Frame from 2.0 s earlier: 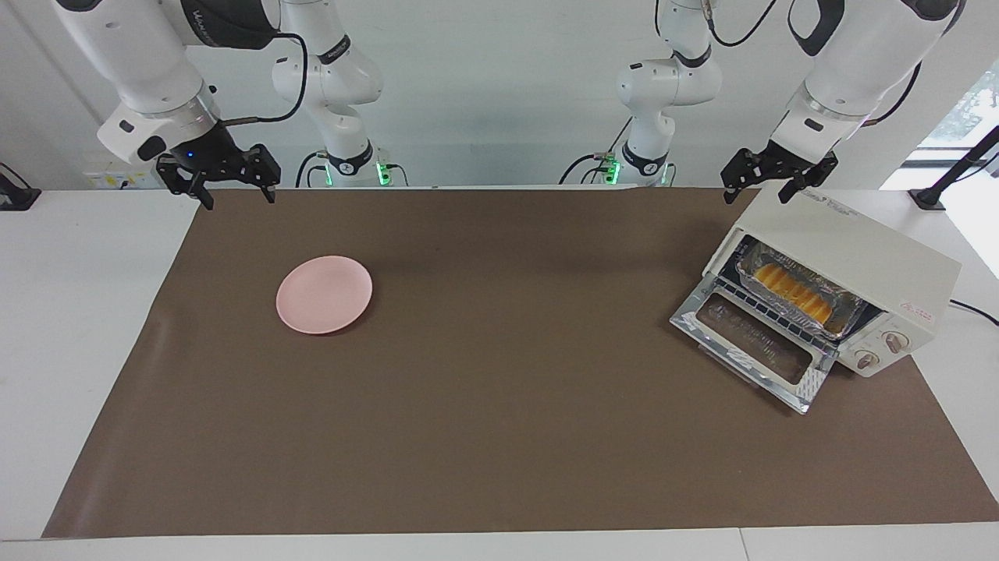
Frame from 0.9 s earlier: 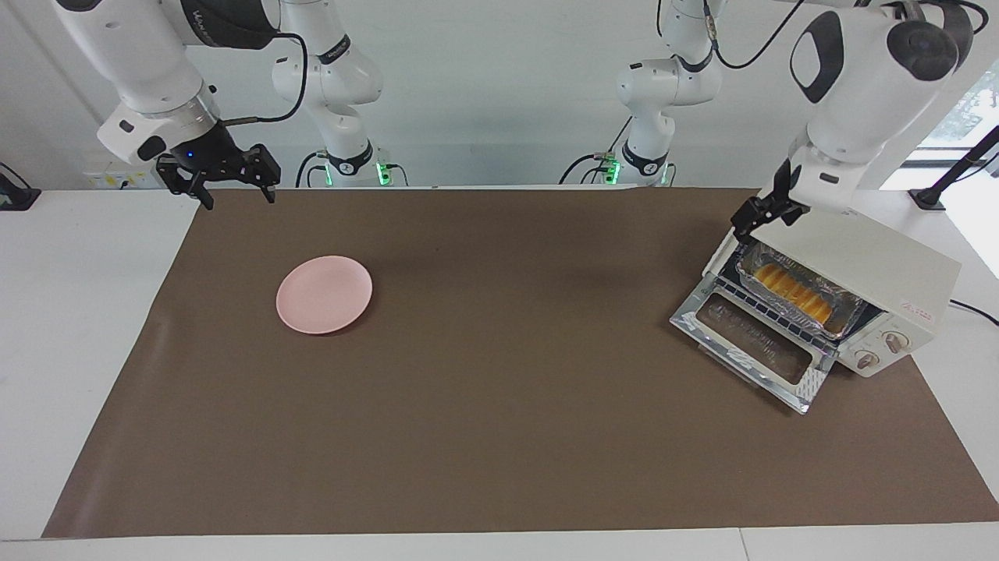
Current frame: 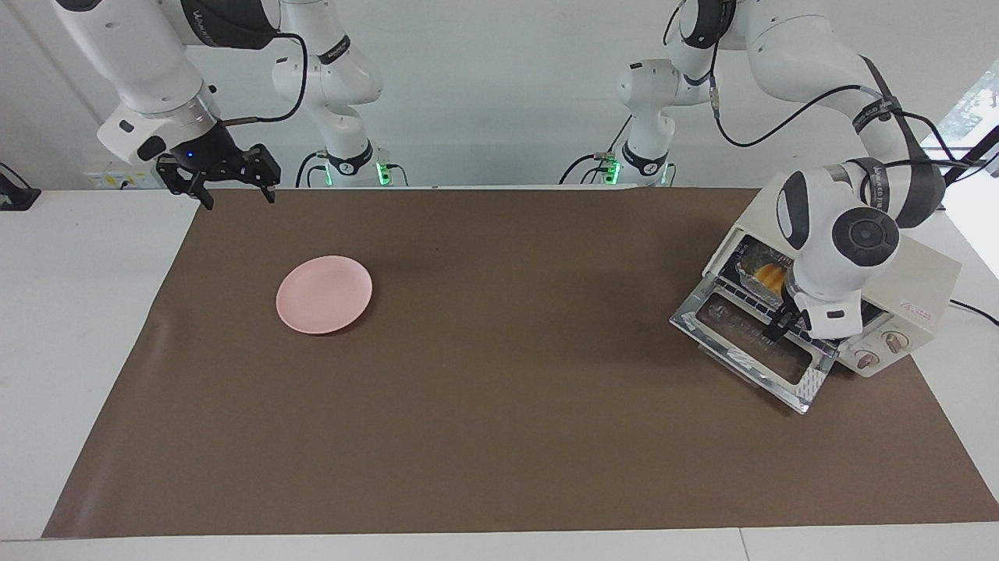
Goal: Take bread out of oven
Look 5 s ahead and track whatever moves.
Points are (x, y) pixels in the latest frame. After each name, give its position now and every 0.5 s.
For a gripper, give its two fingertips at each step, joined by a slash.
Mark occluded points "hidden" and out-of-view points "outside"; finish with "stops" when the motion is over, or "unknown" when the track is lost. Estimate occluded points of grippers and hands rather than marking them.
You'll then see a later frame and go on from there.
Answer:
foil tray: (796, 290) (796, 290) (790, 294) (784, 301) (732, 315) (585, 307) (533, 304) (525, 303) stops
yellow ridged bread loaf: (793, 291) (793, 291) (785, 296) (775, 304) (726, 320) (571, 315) (521, 311) stops
robot's left gripper: (778, 331)/(805, 295) (767, 336)/(791, 302) (765, 323)/(776, 308) (756, 323)/(756, 322) (640, 333)/(640, 332) (536, 307)/(537, 307) (497, 311)/(498, 311) (486, 315)/(510, 311) (638, 300)/(682, 282) (725, 221)/(773, 212) (709, 203)/(757, 195)
robot's right gripper: (212, 204)/(269, 199) (212, 204)/(269, 199) (216, 204)/(273, 198) (216, 204)/(273, 198) (216, 204)/(273, 198) (212, 204)/(269, 199) (213, 204)/(270, 199) (214, 204)/(271, 199) (235, 225)/(292, 218) (354, 285)/(405, 276) (453, 303)/(498, 296)

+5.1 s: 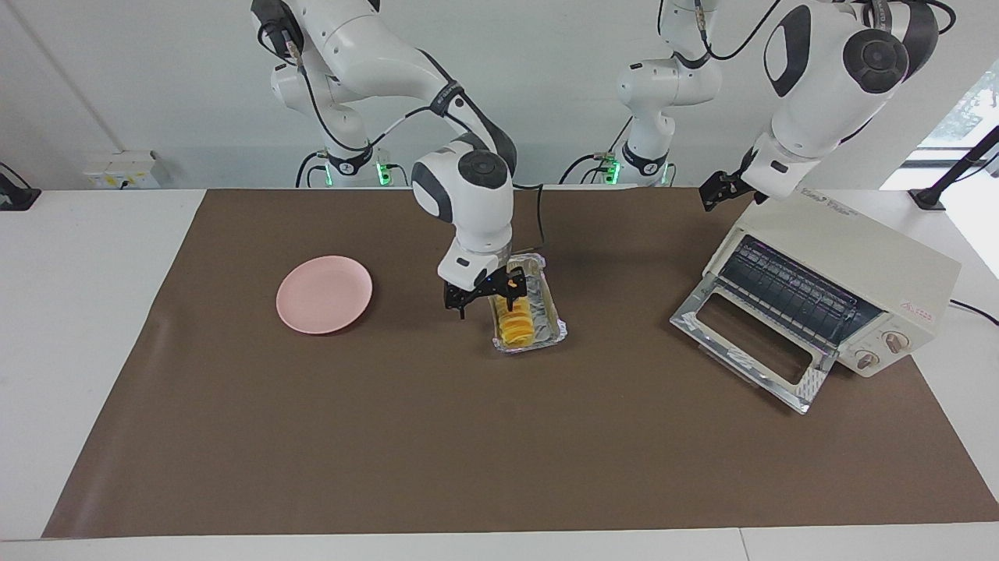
foil tray: (521, 302) (521, 302) (521, 302) (520, 304) (493, 315) (420, 347) (354, 389) (324, 402) stops
yellow ridged bread loaf: (514, 310) (514, 310) (514, 310) (511, 313) (483, 324) (413, 356) (349, 395) (322, 407) stops
robot's right gripper: (463, 316)/(506, 309) (465, 333)/(507, 326) (468, 331)/(498, 326) (492, 325)/(492, 325) (474, 329)/(474, 329) (366, 370)/(366, 370) (307, 411)/(308, 411) (288, 426)/(289, 426) (281, 426)/(282, 426) (269, 425)/(294, 422) (272, 417)/(324, 412)

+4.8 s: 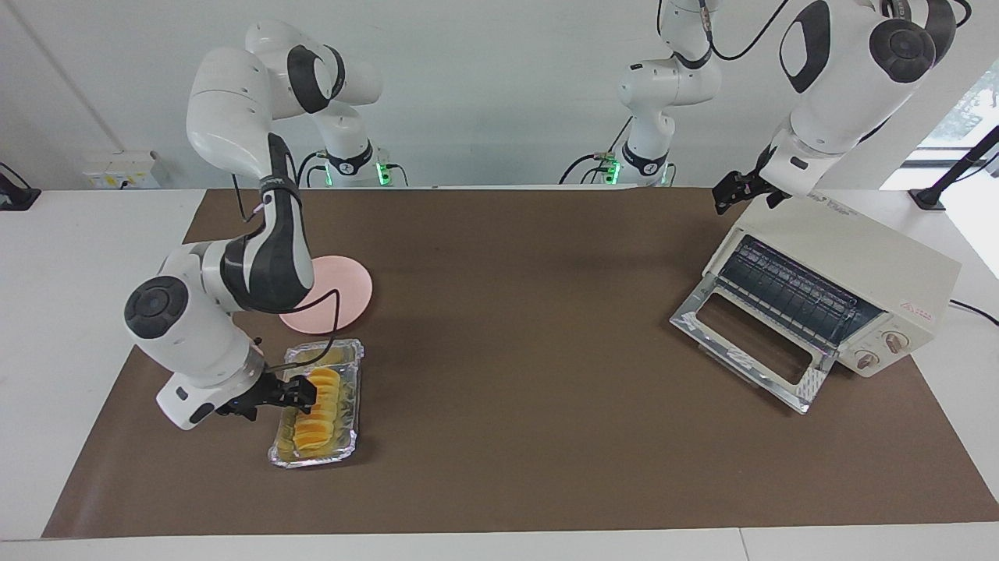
yellow ridged bread loaf: (317, 410) (317, 410) (317, 410) (319, 410) (314, 401) (312, 340) (322, 305) (327, 289) (331, 295) stops
robot's right gripper: (256, 415)/(305, 410) (290, 419)/(340, 415) (296, 418)/(344, 417) (310, 419)/(329, 419) (308, 412)/(312, 411) (305, 351)/(310, 351) (321, 297)/(325, 297) (323, 292)/(327, 292) (322, 295)/(331, 295) (298, 288)/(340, 286) (233, 251)/(286, 242)

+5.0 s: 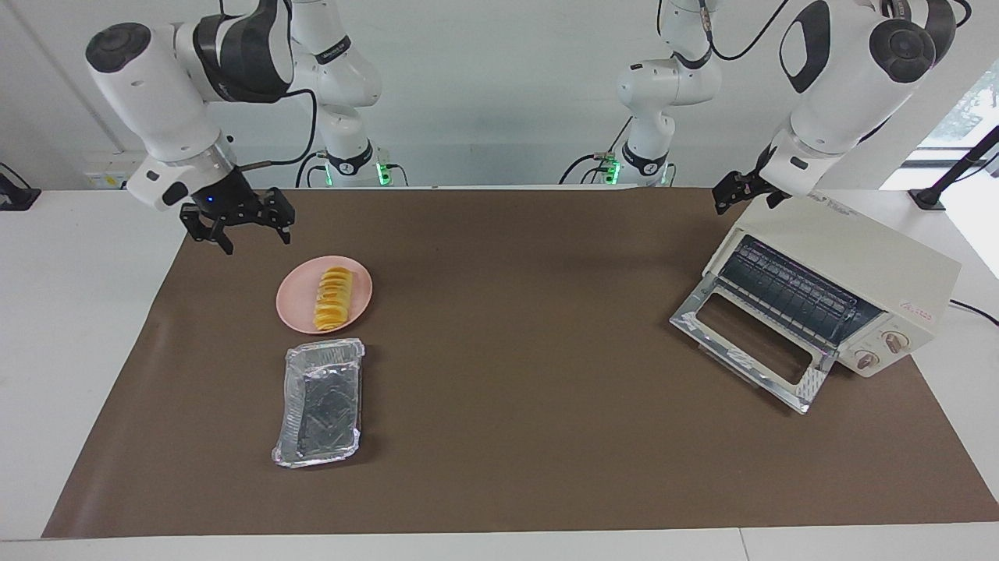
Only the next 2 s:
robot's right gripper: (233, 250)/(286, 241) (205, 200)/(262, 187) (190, 198)/(250, 186) stops

